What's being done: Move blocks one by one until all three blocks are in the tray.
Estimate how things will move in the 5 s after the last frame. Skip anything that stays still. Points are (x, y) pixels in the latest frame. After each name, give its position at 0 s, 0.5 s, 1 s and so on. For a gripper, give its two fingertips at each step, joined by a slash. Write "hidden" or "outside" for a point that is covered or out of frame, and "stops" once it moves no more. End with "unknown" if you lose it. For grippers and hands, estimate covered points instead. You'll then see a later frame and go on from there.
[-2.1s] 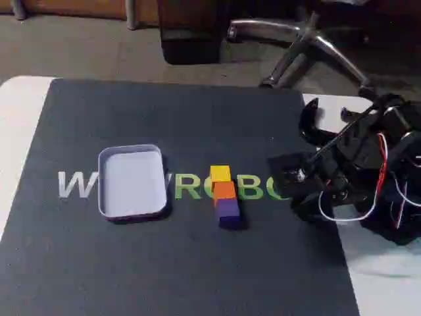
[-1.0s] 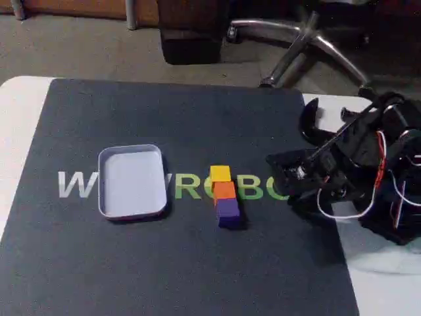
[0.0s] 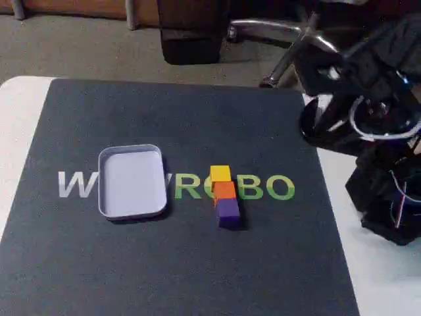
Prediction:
gripper: (314, 146)/(314, 147) (263, 167)/(263, 168) (245, 159)/(245, 168) (272, 152)/(267, 170) (256, 166)/(240, 181) (238, 159)/(216, 173) (242, 162)/(216, 182) (237, 166)/(212, 187) (237, 174)/(213, 196) (226, 177)/(208, 192) (225, 174)/(208, 187)

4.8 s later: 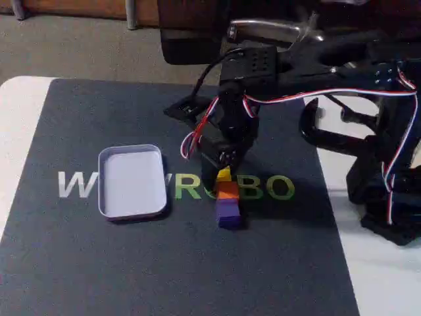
yellow block: (221, 178) (219, 164) (176, 171) (154, 177) (149, 181) (144, 185) (139, 189) stops
gripper: (226, 177)/(210, 190) (224, 163)/(207, 176) (179, 167)/(158, 180) (160, 175)/(139, 187) (158, 178)/(137, 190) (158, 177)/(121, 200) (167, 156)/(138, 179) (206, 144)/(187, 172) (248, 150)/(232, 179) (251, 171)/(226, 193) (252, 183)/(225, 202)

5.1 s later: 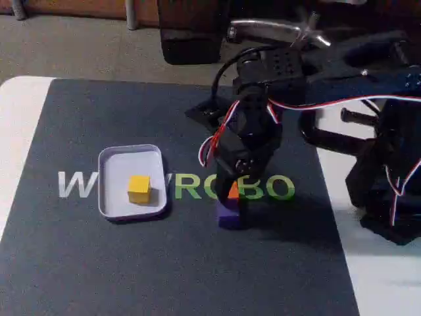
orange block: (228, 195) (228, 195) (229, 195) (221, 187) (197, 169) (173, 151) (161, 146) (154, 147) (141, 158) (133, 165) (133, 165)
gripper: (250, 185)/(223, 204) (238, 191)/(209, 211) (238, 191)/(210, 210) (235, 193)/(220, 203) (221, 184)/(207, 193) (177, 155)/(161, 160) (163, 149)/(147, 151) (159, 153)/(142, 155) (159, 152)/(120, 160) (176, 152)/(147, 177) (239, 144)/(237, 179)

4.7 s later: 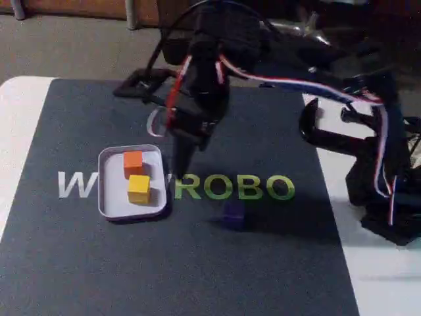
purple block: (234, 214) (234, 214) (234, 214) (234, 214) (234, 214) (234, 214) (231, 213) (187, 193) (149, 176) (137, 171) (132, 175)
gripper: (198, 150)/(179, 181) (246, 153)/(249, 188) (236, 170)/(242, 205) (238, 179)/(247, 216) (238, 189)/(250, 227) (235, 202)/(247, 238) (230, 205)/(234, 222) (191, 193)/(186, 207) (141, 162)/(128, 172) (137, 166)/(124, 175) (137, 166)/(114, 181)

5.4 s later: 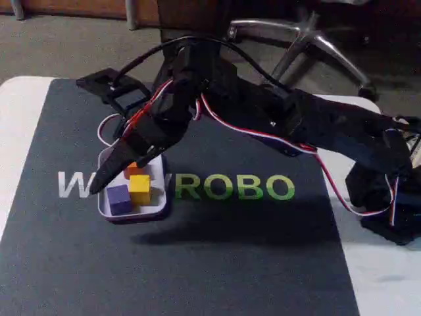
gripper: (138, 163)/(94, 194) (136, 138)/(135, 138) (182, 98)/(182, 98) (296, 128)/(296, 129) (292, 172)/(292, 173) (292, 189)/(292, 190) stops

